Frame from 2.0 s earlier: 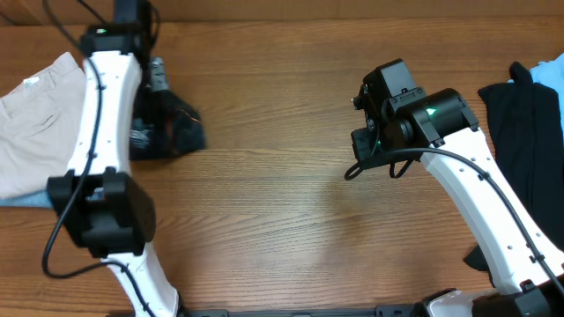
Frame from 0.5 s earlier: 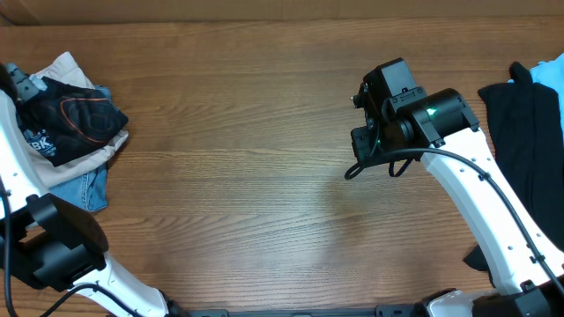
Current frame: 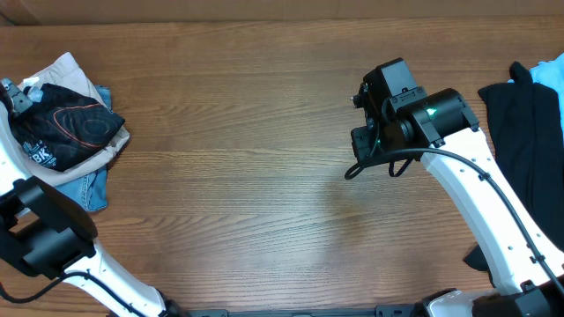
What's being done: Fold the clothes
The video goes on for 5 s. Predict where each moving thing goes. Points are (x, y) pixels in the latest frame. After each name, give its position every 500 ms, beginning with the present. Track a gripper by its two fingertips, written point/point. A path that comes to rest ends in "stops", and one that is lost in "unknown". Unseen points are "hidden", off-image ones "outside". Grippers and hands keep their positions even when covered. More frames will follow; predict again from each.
robot's left gripper: (5, 121)/(5, 120) outside/(20, 112) outside/(21, 108) (42, 107)/(65, 85) (151, 86)/(186, 80) (171, 124)/(218, 125) (150, 125)/(203, 127) (127, 177)/(186, 180) (131, 205)/(188, 208) stops
robot's right gripper: (357, 157)/(374, 152) (358, 157)/(374, 152) (357, 157)/(374, 152) (347, 148)/(376, 140) (364, 107)/(409, 106) (379, 121)/(424, 126) (392, 143)/(439, 150) (421, 166)/(474, 172) (420, 171)/(472, 178) (422, 176)/(474, 182) (428, 204)/(479, 205)

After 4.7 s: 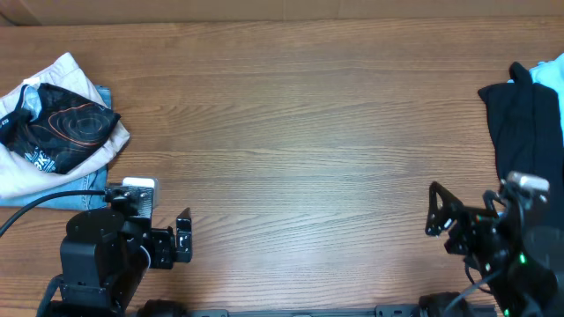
robot's left gripper: (132, 208)/(188, 211) (132, 208)/(188, 211) (131, 209)/(188, 211) (131, 209)/(188, 212) (131, 209)/(188, 211) (131, 210)/(187, 213) (137, 214)/(191, 217) (155, 189)/(204, 192) (154, 186)/(202, 187) stops
robot's right gripper: (430, 189)/(483, 194) (417, 197)/(467, 192) (397, 177)/(443, 167) (388, 184)/(431, 176) stops

